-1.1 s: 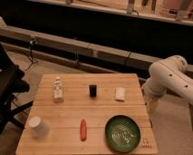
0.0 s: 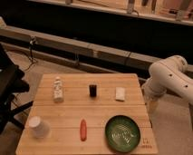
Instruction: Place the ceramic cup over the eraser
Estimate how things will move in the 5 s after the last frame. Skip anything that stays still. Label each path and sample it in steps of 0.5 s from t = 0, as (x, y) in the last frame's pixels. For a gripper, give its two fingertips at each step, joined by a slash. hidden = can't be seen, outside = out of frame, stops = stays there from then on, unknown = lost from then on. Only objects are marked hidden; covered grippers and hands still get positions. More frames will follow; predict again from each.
robot's right gripper: (149, 113)/(143, 91) (149, 113)/(143, 91) (149, 113)/(143, 91) (146, 112)/(140, 90) (144, 112)/(138, 90) (143, 111)/(137, 90) (141, 111)/(135, 89) (138, 110)/(132, 89) (136, 109)/(130, 88) (133, 109)/(128, 88) (129, 108)/(123, 87)

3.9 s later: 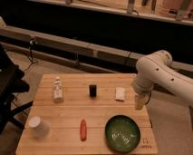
robot's right gripper: (137, 110)/(131, 88) (133, 109)/(128, 88) (130, 109)/(124, 87) (126, 108)/(119, 87) (120, 108)/(112, 87) (115, 108)/(106, 87) (109, 108)/(99, 87) (103, 108)/(92, 88) (99, 109)/(87, 88) (93, 110)/(80, 90) (87, 110)/(73, 91)

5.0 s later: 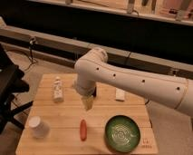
robot's right gripper: (87, 110)/(73, 91) (82, 111)/(68, 92) (77, 112)/(61, 94) (73, 113)/(56, 95) (69, 114)/(51, 97) (65, 115)/(47, 100) (63, 117)/(44, 102) (60, 119)/(41, 105) (57, 121)/(38, 107) (55, 124)/(36, 110) (54, 125)/(35, 112)

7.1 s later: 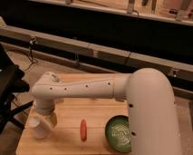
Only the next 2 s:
robot's right gripper: (53, 128)/(34, 116) (53, 129)/(34, 116) (53, 129)/(34, 116) (46, 129)/(24, 120) (42, 129)/(24, 123)

